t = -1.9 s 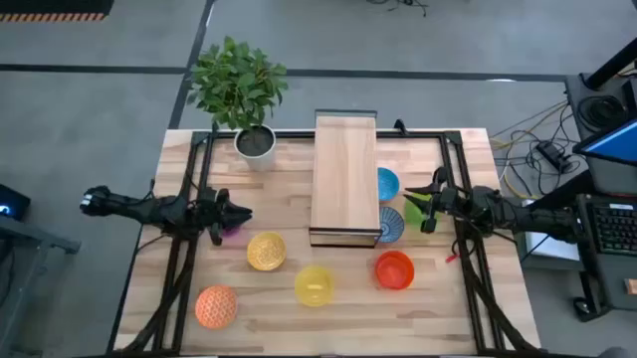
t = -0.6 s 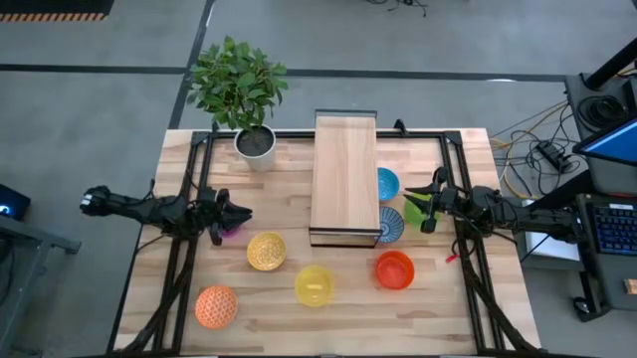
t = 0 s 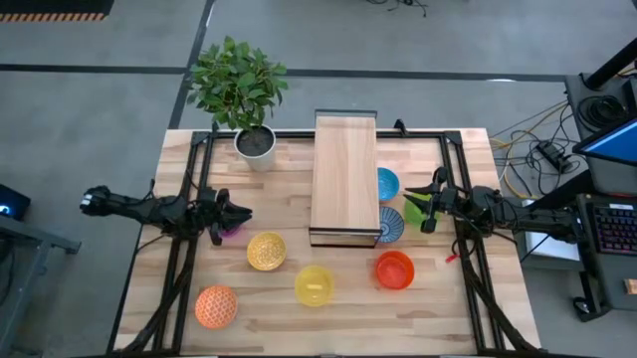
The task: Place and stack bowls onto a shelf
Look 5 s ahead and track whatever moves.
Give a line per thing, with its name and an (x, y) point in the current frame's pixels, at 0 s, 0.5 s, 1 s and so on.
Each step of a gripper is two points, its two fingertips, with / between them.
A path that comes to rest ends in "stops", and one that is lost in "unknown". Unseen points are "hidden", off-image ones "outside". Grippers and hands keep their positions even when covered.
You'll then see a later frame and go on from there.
robot's left gripper: (252, 212)/(252, 216) (252, 212)/(252, 216) (252, 221)/(251, 225) (234, 262)/(231, 263) (242, 227)/(240, 232) (233, 197)/(233, 203) (250, 201)/(249, 207) (257, 208)/(256, 214) (268, 217)/(267, 223) (282, 212)/(281, 218) (283, 212)/(282, 219)
robot's right gripper: (401, 196)/(402, 192) (401, 196)/(402, 192) (402, 195)/(403, 191) (408, 193)/(408, 190) (407, 178)/(409, 176) (413, 171)/(416, 170) (391, 150)/(394, 149) (395, 162)/(397, 160) (395, 163)/(397, 161) (391, 170)/(398, 166) (389, 173)/(396, 170)

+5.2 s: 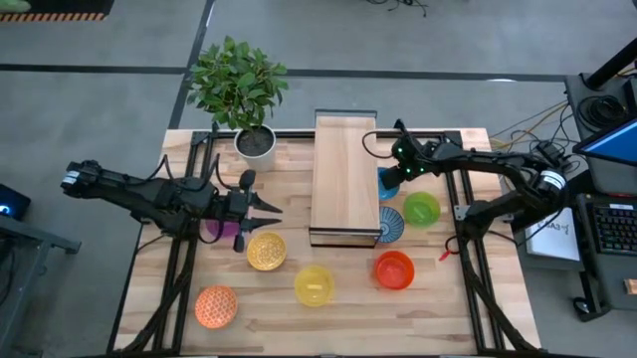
light blue bowl: (382, 184) (390, 167) (391, 134) (373, 122) (355, 126) (350, 126) (349, 127) (345, 131) stops
robot's left gripper: (283, 213)/(282, 219) (285, 214)/(284, 221) (283, 211)/(282, 217) (282, 199)/(282, 205) (276, 181)/(278, 187) (276, 181)/(278, 187) (275, 182)/(277, 188) (276, 182)/(277, 188) (275, 184)/(277, 190) (270, 197)/(272, 202) (238, 225)/(241, 228)
robot's right gripper: (391, 173)/(394, 172) (401, 162)/(401, 162) (411, 117)/(411, 117) (381, 116)/(381, 116) (362, 117)/(362, 117) (363, 118)/(363, 118) (362, 119)/(363, 118) (359, 122)/(360, 121) (357, 118)/(364, 115) (355, 141)/(359, 136) (369, 185)/(372, 178)

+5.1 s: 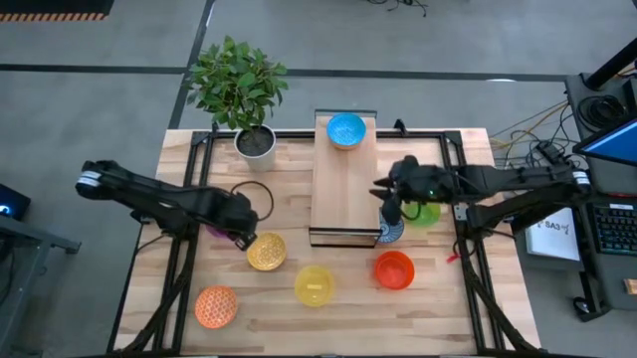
purple bowl: (224, 220) (224, 220) (224, 220) (227, 217) (241, 205) (287, 185) (323, 176) (337, 178) (341, 181) stops
robot's left gripper: (236, 226)/(239, 229) (233, 219)/(239, 225) (234, 225)/(240, 231) (239, 228)/(239, 229) (251, 219)/(251, 219) (286, 202)/(286, 202) (322, 197)/(322, 197) (334, 198)/(334, 198) (336, 192)/(336, 198) (338, 205)/(338, 212) (326, 240)/(325, 246)
robot's right gripper: (370, 190)/(373, 184) (369, 203)/(371, 196) (368, 202)/(371, 195) (368, 202)/(371, 195) (371, 214)/(373, 207) (376, 227)/(377, 219) (377, 234)/(377, 225) (378, 238)/(378, 230) stops

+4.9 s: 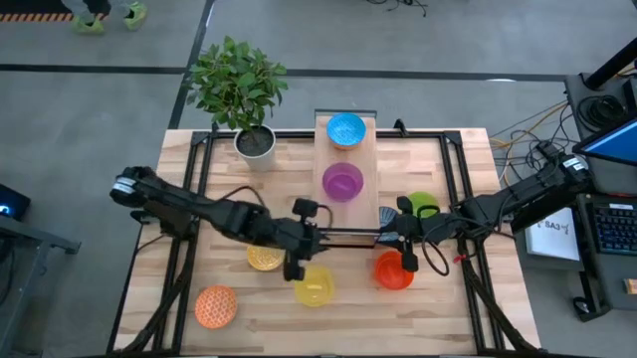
robot's left gripper: (330, 240)/(329, 246) (302, 235)/(301, 242) (290, 232)/(289, 239) (292, 220)/(292, 226) (289, 222)/(289, 228) (289, 222)/(290, 228) (289, 222)/(290, 228) (289, 216)/(289, 222) stops
robot's right gripper: (376, 242)/(375, 233) (370, 240)/(370, 231) (366, 245)/(365, 237) (366, 213)/(368, 207) (385, 185)/(389, 181) (386, 184)/(391, 180) (398, 199)/(403, 195) (402, 207)/(407, 204) (394, 215)/(397, 210) stops

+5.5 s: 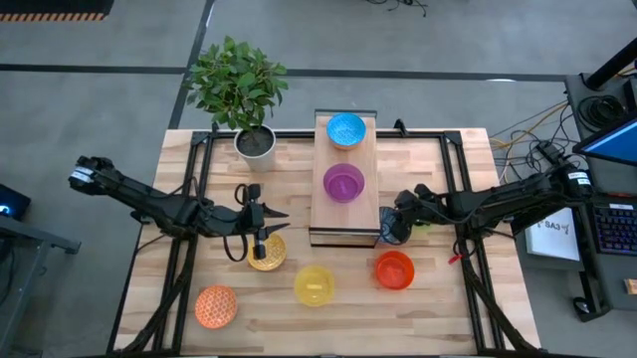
blue striped bowl: (387, 225) (393, 203) (399, 182) (385, 155) (359, 125) (348, 119) (348, 121) stops
robot's right gripper: (391, 212)/(394, 208) (394, 210)/(394, 210) (409, 181)/(409, 181) (409, 134)/(409, 134) (370, 119)/(370, 119) (361, 111)/(361, 111) stops

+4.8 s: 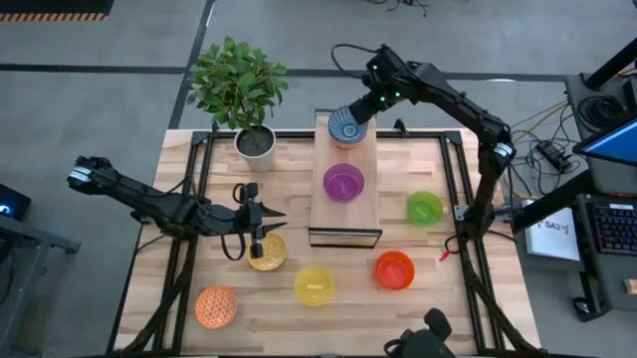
robot's left gripper: (286, 216)/(286, 222) (286, 216)/(286, 222) (286, 216)/(286, 222) (278, 237)/(279, 242) (272, 275)/(272, 278) (295, 292)/(294, 297) (303, 287)/(301, 298) (309, 299)/(306, 310) (308, 303)/(306, 308) (310, 309)/(310, 309) (316, 285)/(316, 285)
robot's right gripper: (364, 105)/(364, 105) (360, 117)/(360, 117) (351, 109)/(352, 109) (346, 138)/(346, 137) (355, 197)/(355, 197) (367, 246)/(367, 246) (371, 257)/(371, 257) (372, 258)/(372, 258) (372, 258)/(372, 258) (373, 259)/(373, 259) (382, 278)/(382, 277)

